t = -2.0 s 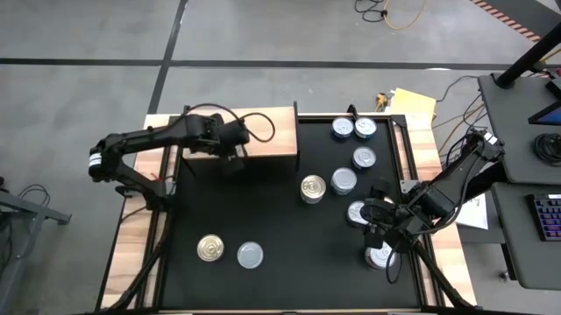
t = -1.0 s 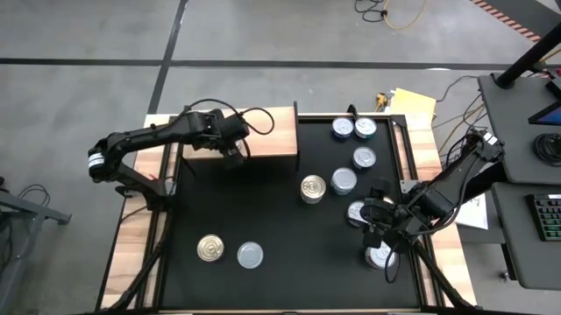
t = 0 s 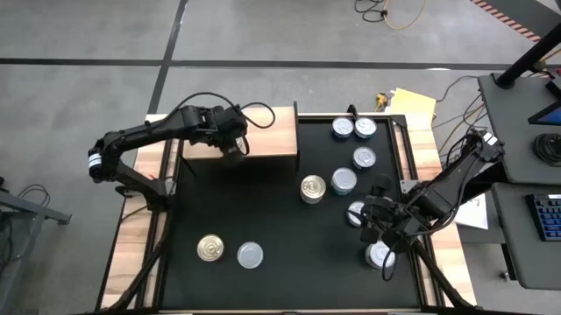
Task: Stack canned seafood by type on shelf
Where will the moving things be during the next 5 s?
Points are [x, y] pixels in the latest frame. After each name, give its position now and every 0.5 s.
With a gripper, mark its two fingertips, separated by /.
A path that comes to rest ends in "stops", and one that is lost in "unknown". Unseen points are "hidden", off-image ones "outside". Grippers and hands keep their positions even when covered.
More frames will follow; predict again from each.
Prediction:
small gold pull-tab can: [235, 143] [231, 140] [231, 139] [231, 137] [231, 135] [232, 133] [233, 132] [237, 129] [243, 123] hidden hidden
left gripper: [245, 150]/[232, 133] [240, 147]/[229, 130] [240, 146]/[229, 129] [240, 144]/[229, 127] [241, 141]/[228, 125] [241, 139]/[228, 123] [242, 138]/[228, 123] [247, 134]/[232, 119] [256, 127]/[241, 112] [265, 123]/[249, 109] [267, 127]/[245, 108]

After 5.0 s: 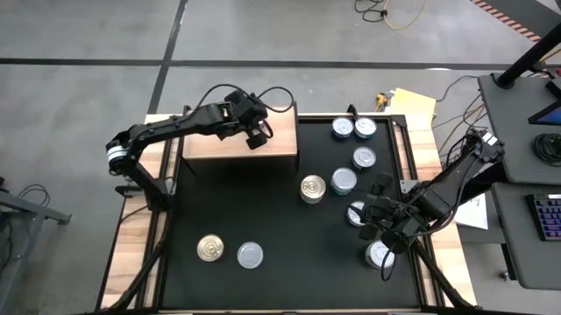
blue can with silver lid: [358, 214] [358, 214] [358, 214] [358, 214] hidden hidden hidden hidden hidden hidden [334, 228]
left gripper: [267, 127]/[245, 108] [268, 164]/[251, 143] [263, 190]/[259, 187] [260, 196]/[258, 194] [260, 197]/[258, 194] [261, 198]/[259, 195] [261, 198]/[260, 195] [262, 198]/[260, 195] [262, 199]/[261, 196] [265, 206]/[264, 203] [273, 220]/[272, 216]
right gripper: [348, 208]/[351, 206] [345, 215]/[353, 180] [328, 209]/[344, 188] [323, 208]/[341, 190] [331, 215]/[346, 194] [337, 221]/[352, 198] [340, 223]/[354, 202] [336, 226]/[349, 207] [326, 236]/[338, 216] stops

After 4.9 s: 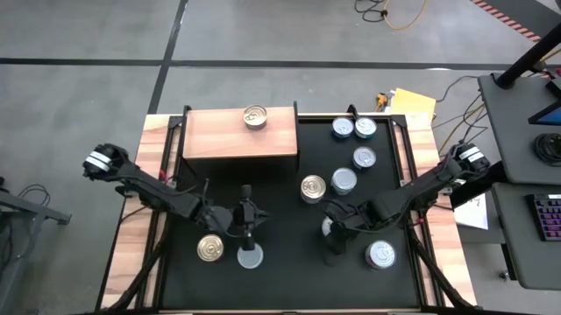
left gripper: [271, 217]/[269, 214] [283, 234]/[283, 225] [296, 251]/[301, 231] [310, 261]/[318, 234] [320, 253]/[328, 224] [322, 253]/[330, 223] [322, 253]/[330, 223] [322, 254]/[330, 223] [322, 254]/[330, 223] [323, 254]/[330, 223] [326, 251]/[332, 221]
right gripper: [322, 238]/[337, 212] [333, 239]/[343, 212] [347, 240]/[353, 211] [344, 242]/[350, 215] [339, 241]/[343, 221] [337, 239]/[340, 228] [337, 236]/[339, 232] [336, 235]/[338, 231] [335, 236]/[337, 232] [333, 231]/[336, 227] [336, 234]/[337, 230]

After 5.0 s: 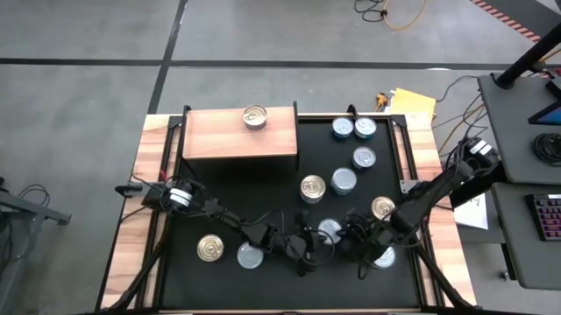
blue can with silver lid: [330, 232] [330, 232] [327, 234] [325, 238] [326, 248] [326, 256] [326, 256] [326, 257] [321, 250] [316, 245] [316, 245]
left gripper: [326, 251]/[332, 221] [327, 249]/[333, 220] [324, 247]/[329, 228] [321, 250]/[325, 234] [318, 260]/[323, 238] [316, 268]/[322, 242] [316, 272]/[324, 242] [316, 275]/[325, 242] [314, 272]/[323, 240] [313, 269]/[320, 238] [313, 266]/[318, 237]
right gripper: [336, 234]/[337, 230] [337, 234]/[338, 230] [337, 234]/[338, 230] [339, 238]/[341, 234] [346, 249]/[348, 245] [351, 259]/[352, 256] [347, 269]/[348, 265] [339, 271]/[340, 267] [332, 260]/[333, 256] [330, 252]/[332, 248] [334, 249]/[336, 245]

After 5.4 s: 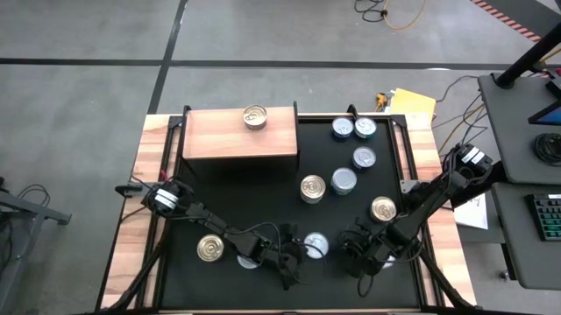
blue can with silver lid: [316, 245] [316, 245] [316, 246] [315, 246] [312, 247] [304, 254] [316, 273] [318, 277] [312, 267] stops
left gripper: [313, 264]/[316, 235] [313, 264]/[316, 235] [313, 263]/[316, 235] [313, 262]/[315, 235] [312, 259]/[314, 239] [309, 256]/[310, 248] [309, 255]/[310, 251] [309, 256]/[310, 252] [304, 261]/[306, 256] [294, 264]/[296, 260] [277, 248]/[277, 244]
right gripper: [337, 246]/[339, 242] [337, 246]/[339, 242] [336, 246]/[338, 242] [336, 246]/[337, 242] [336, 246]/[337, 242] [336, 246]/[337, 242] [336, 246]/[337, 242] [348, 298]/[352, 262] [338, 292]/[349, 255] [327, 290]/[336, 256] [312, 289]/[323, 257]

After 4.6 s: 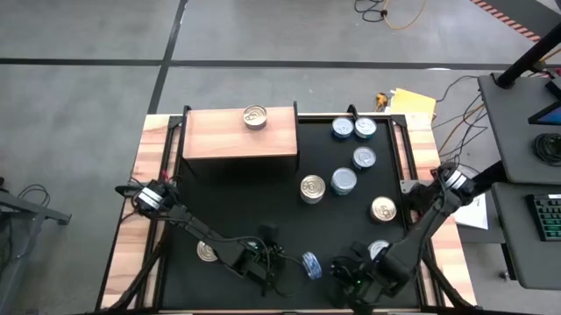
blue can with silver lid: [312, 266] [315, 270] [315, 270] [314, 269] [313, 269] [312, 269] [312, 268] [308, 262] [300, 238] [288, 196] [277, 154]
left gripper: [292, 265]/[294, 261] [273, 244]/[273, 240] [266, 241]/[264, 237] [266, 241]/[264, 238] [266, 242]/[265, 238] [266, 242]/[265, 238] [266, 242]/[265, 238] [266, 240]/[264, 236] [260, 228]/[258, 225] [247, 206]/[245, 203] [233, 184]/[232, 181]
right gripper: [324, 290]/[334, 256] [309, 289]/[321, 257] [308, 288]/[320, 256] [305, 285]/[320, 257] [303, 282]/[320, 258] [304, 278]/[319, 261] [304, 276]/[318, 261] [301, 270]/[315, 256] [295, 244]/[307, 232] [287, 199]/[296, 190] [279, 154]/[285, 149]

